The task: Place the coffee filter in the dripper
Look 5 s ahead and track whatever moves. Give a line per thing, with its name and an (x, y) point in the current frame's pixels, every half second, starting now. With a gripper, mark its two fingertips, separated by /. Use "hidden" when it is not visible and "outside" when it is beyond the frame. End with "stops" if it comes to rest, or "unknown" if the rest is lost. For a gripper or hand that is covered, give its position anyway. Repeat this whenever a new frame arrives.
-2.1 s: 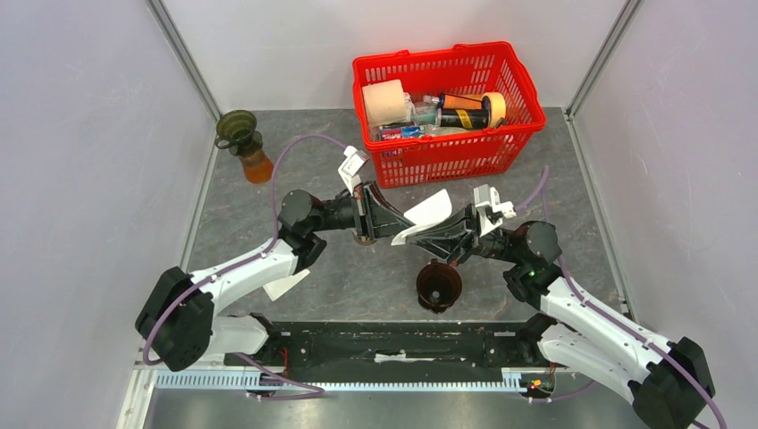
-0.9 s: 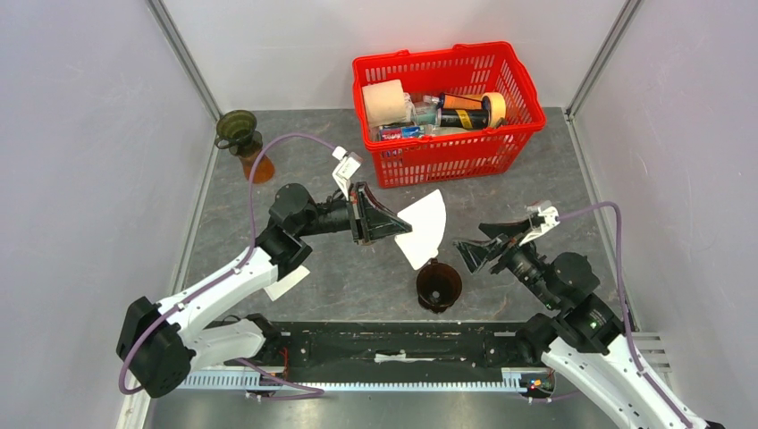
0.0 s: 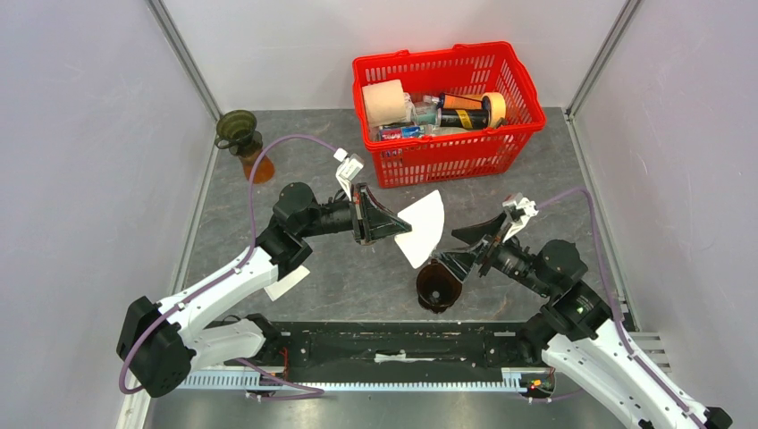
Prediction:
robot's right gripper: (433, 251)/(450, 232) (432, 253)/(450, 235) (436, 253)/(455, 236) (433, 247)/(452, 230) (437, 246)/(455, 230) (431, 246)/(450, 231) (434, 244)/(453, 230) (433, 245)/(453, 230) (434, 236)/(454, 224) (429, 236)/(445, 226) (432, 230)/(448, 222)

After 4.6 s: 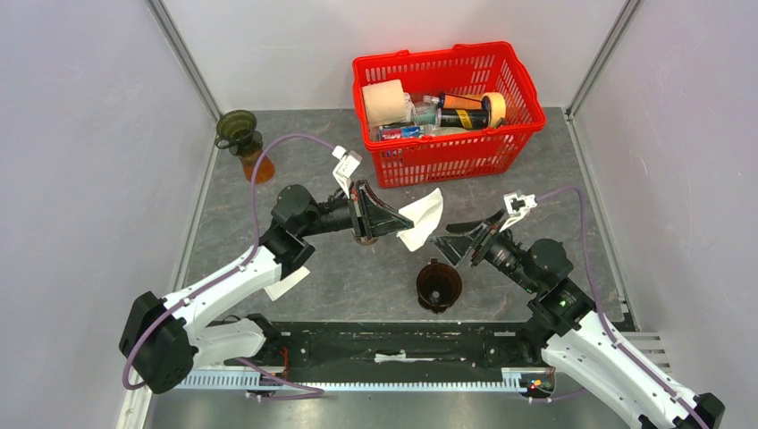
robot's right gripper: (429, 235)/(446, 226) (431, 229)/(447, 220) (432, 227)/(447, 218) (433, 230)/(449, 221) (433, 233)/(450, 222) (431, 236)/(445, 222) (432, 238)/(448, 225) (436, 255)/(447, 238) stops

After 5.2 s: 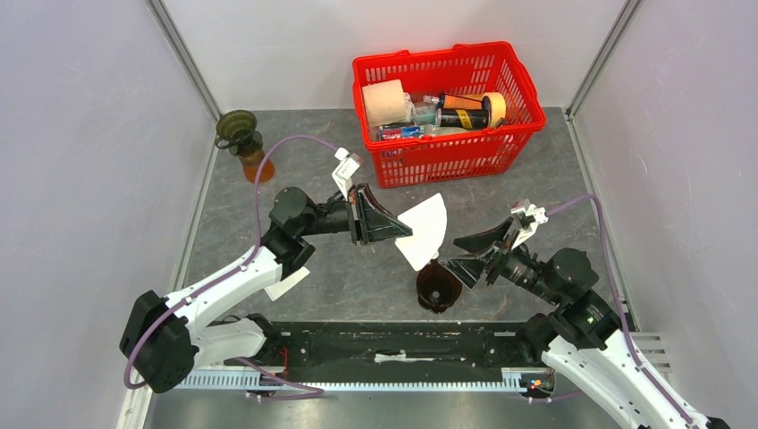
white paper coffee filter: (423, 231) (422, 230) (420, 224) (422, 224) (422, 224) (422, 225) (422, 226) (421, 224) (419, 220) (422, 200) (424, 196)
robot's left gripper: (412, 230)/(412, 230) (412, 230)/(412, 230) (411, 228)/(411, 228) (411, 227)/(411, 227) (411, 227)/(411, 227) (412, 227)/(412, 227) (412, 227)/(412, 227) (413, 227)/(413, 227) (412, 224)/(413, 226) (376, 206)/(395, 213) (412, 206)/(427, 216)
robot's right gripper: (439, 258)/(453, 240) (433, 250)/(446, 234) (432, 244)/(446, 231) (434, 243)/(447, 229) (431, 238)/(443, 224) (423, 234)/(432, 219) (422, 228)/(427, 216) (425, 223)/(425, 223) (425, 223)/(425, 223) (438, 202)/(438, 202) (433, 202)/(433, 202)

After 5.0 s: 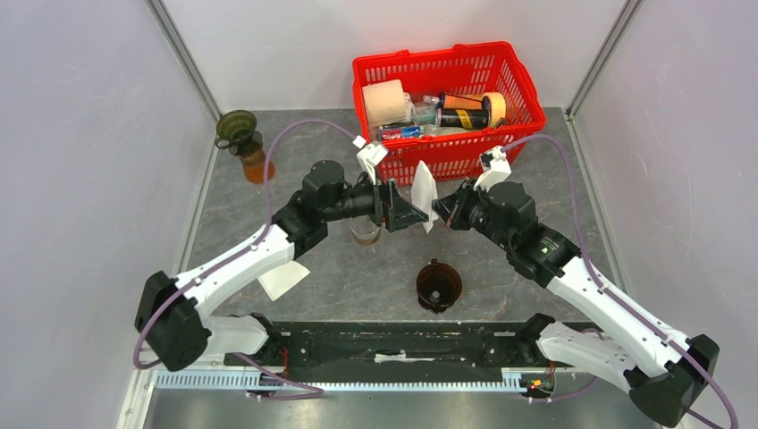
white paper coffee filter: (424, 196) (428, 199) (423, 203) (417, 197) (414, 200) (421, 215) (421, 210) (424, 213) (427, 216) (422, 220) (418, 221)
robot's left gripper: (414, 206)/(428, 217) (429, 207)/(438, 219) (425, 210)/(427, 212) (408, 201)/(408, 201) (402, 205)/(402, 205) (412, 221)/(412, 221) (413, 213)/(413, 213) (406, 209)/(406, 209) (393, 208)/(415, 220) (408, 212)/(419, 217) (415, 217)/(415, 217)
robot's right gripper: (432, 202)/(432, 202) (420, 207)/(420, 207) (423, 205)/(423, 205) (432, 208)/(432, 208) (426, 211)/(430, 211) (421, 202)/(439, 207) (413, 209)/(426, 213) (428, 209)/(428, 209) (437, 211)/(437, 211) (430, 218)/(430, 218) (419, 216)/(434, 213)

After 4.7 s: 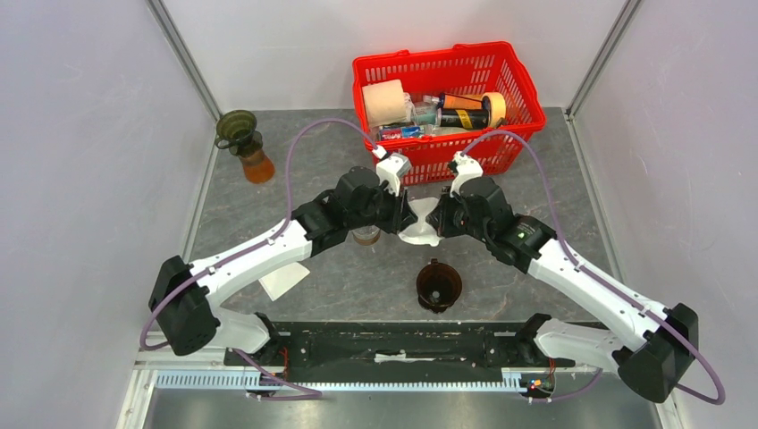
white paper coffee filter: (420, 222) (417, 221) (414, 218) (400, 205) (369, 184) (325, 132) (277, 71) (255, 94) (240, 113) (237, 113) (234, 113)
robot's left gripper: (413, 216)/(417, 218) (413, 216)/(413, 216) (403, 205)/(403, 205) (397, 208)/(397, 208) (364, 186)/(364, 186) (321, 136)/(321, 136) (264, 78)/(264, 78) (226, 102)/(226, 102) (229, 124)/(229, 124) (224, 118)/(224, 118) (226, 126)/(226, 126)
robot's right gripper: (428, 218)/(428, 218) (415, 215)/(437, 212) (412, 215)/(437, 215) (408, 210)/(439, 205) (395, 201)/(421, 180) (434, 164)/(470, 159) (461, 162)/(497, 166) (464, 163)/(500, 168) (461, 166)/(496, 170) stops

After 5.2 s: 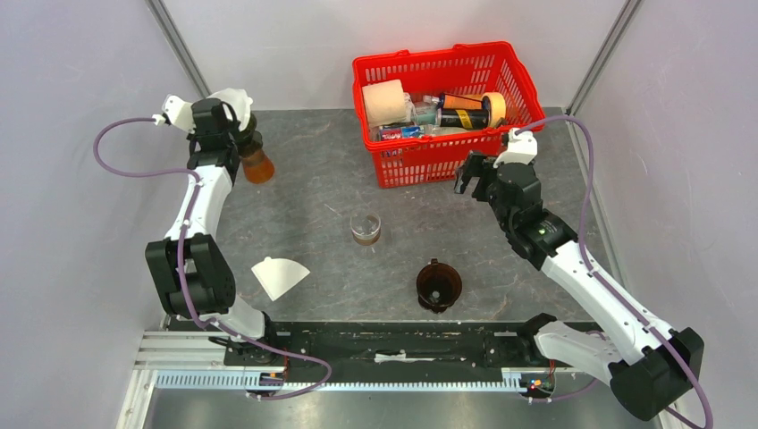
dark brown coffee dripper: (438, 286) (438, 286) (438, 286) (438, 286) (438, 286) (438, 286) (435, 281) (426, 266) (394, 228) (370, 209) (365, 209)
robot's left gripper: (223, 123)/(223, 123) (223, 130)/(226, 124) (221, 133)/(230, 114) (222, 126)/(239, 101) (288, 175)/(312, 159) (286, 235)/(311, 220) (279, 246)/(302, 228) (279, 249)/(303, 231) (276, 254)/(299, 235) (269, 265)/(292, 244) (264, 276)/(288, 253)
robot's right gripper: (460, 168)/(495, 172) (462, 168)/(497, 172) (461, 169)/(496, 172) (460, 173)/(494, 176) (448, 197)/(481, 196) (444, 232)/(474, 230) (443, 275)/(460, 274) (445, 264)/(445, 264) (415, 217)/(415, 217) (385, 198)/(385, 198) (379, 198)/(383, 198)

